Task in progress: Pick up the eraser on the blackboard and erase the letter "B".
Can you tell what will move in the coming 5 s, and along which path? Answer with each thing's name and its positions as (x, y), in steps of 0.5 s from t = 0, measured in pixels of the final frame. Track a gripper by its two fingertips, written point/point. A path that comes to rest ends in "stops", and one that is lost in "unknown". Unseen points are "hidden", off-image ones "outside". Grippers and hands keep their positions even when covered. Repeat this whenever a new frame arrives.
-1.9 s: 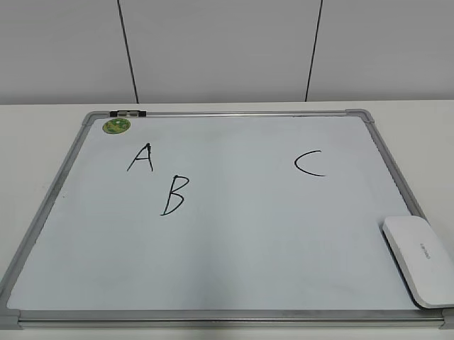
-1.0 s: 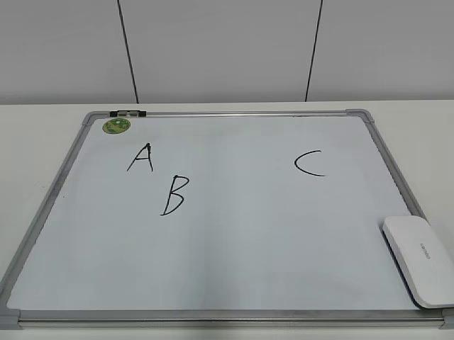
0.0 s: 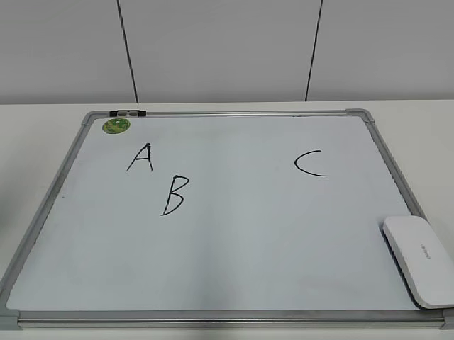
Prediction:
robot's left gripper: outside (6, 130)/(45, 130) (43, 153)/(74, 153) (60, 159)/(87, 159) (59, 168)/(81, 168) (60, 171)/(81, 170) (66, 179)/(82, 178) (76, 178)/(79, 178) stops

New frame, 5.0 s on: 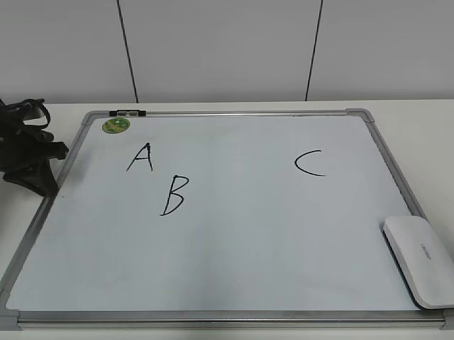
white eraser: (421, 261) (421, 261) (421, 261) (421, 261) (421, 261) (421, 261) (421, 261) (422, 260) (423, 255) (408, 244) (328, 211)
robot's right gripper: outside outside (432, 245)/outside (414, 254)/outside (406, 256)/(453, 251) (402, 254)/(448, 250) (399, 261)/(445, 257) (402, 264)/(440, 261) (403, 262)/(441, 259) (403, 249)/(441, 245) (318, 186)/(350, 174)

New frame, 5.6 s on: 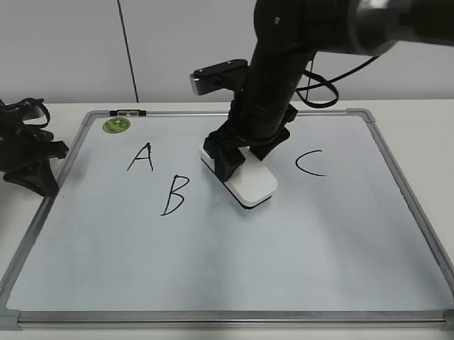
white eraser: (238, 174) (221, 177) (208, 181) (202, 187) (195, 192) (203, 188) (224, 176) (207, 183) (190, 190) (190, 187) (210, 172)
robot's right gripper: (223, 176)/(251, 161) (203, 184)/(227, 169) (176, 197)/(200, 177) (145, 223)/(169, 197) (161, 214)/(184, 189) (195, 192)/(219, 172) (212, 182)/(235, 164) (192, 190)/(215, 169) (167, 202)/(190, 179) (174, 196)/(196, 173) (200, 181)/(222, 161)

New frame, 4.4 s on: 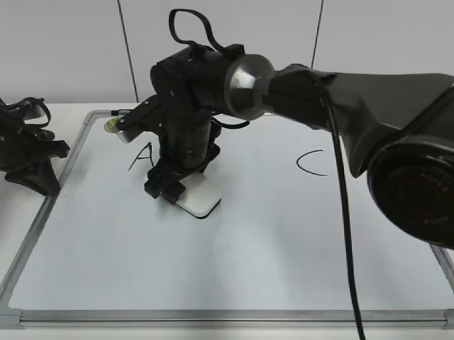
white eraser: (188, 188) (206, 173) (238, 161) (308, 83) (412, 110) (408, 168) (396, 176) (392, 174) (390, 174) stops
robot's left gripper: (81, 178)/(84, 178) (81, 178)/(84, 178) (81, 178)/(84, 178) (81, 178)/(84, 178) (81, 178)/(84, 178) (81, 178)/(84, 178) (81, 178)/(84, 178) (81, 178)/(84, 178) (81, 178)/(84, 178) (81, 178)/(84, 178) (77, 173)/(90, 171)
robot's right gripper: (172, 198)/(194, 175) (195, 183)/(217, 163) (221, 172)/(243, 152) (287, 87)/(315, 70) (390, 112)/(425, 106) (388, 166)/(423, 165) (377, 175)/(410, 175) (374, 172)/(407, 172) (372, 174)/(404, 173) (367, 167)/(404, 167) (383, 105)/(421, 103)

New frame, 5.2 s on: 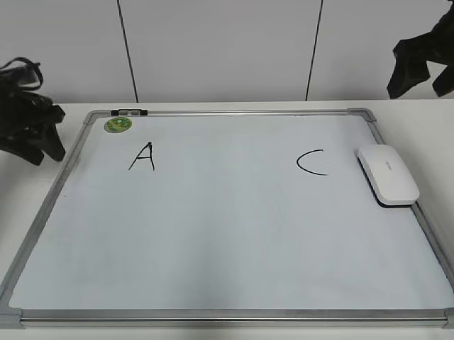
robot's left gripper: (73, 149)/(91, 146) (48, 94)/(70, 89) outside outside outside outside outside outside outside outside outside
robot's right gripper: (393, 94)/(432, 91) (431, 74)/outside outside outside outside outside outside outside outside stops

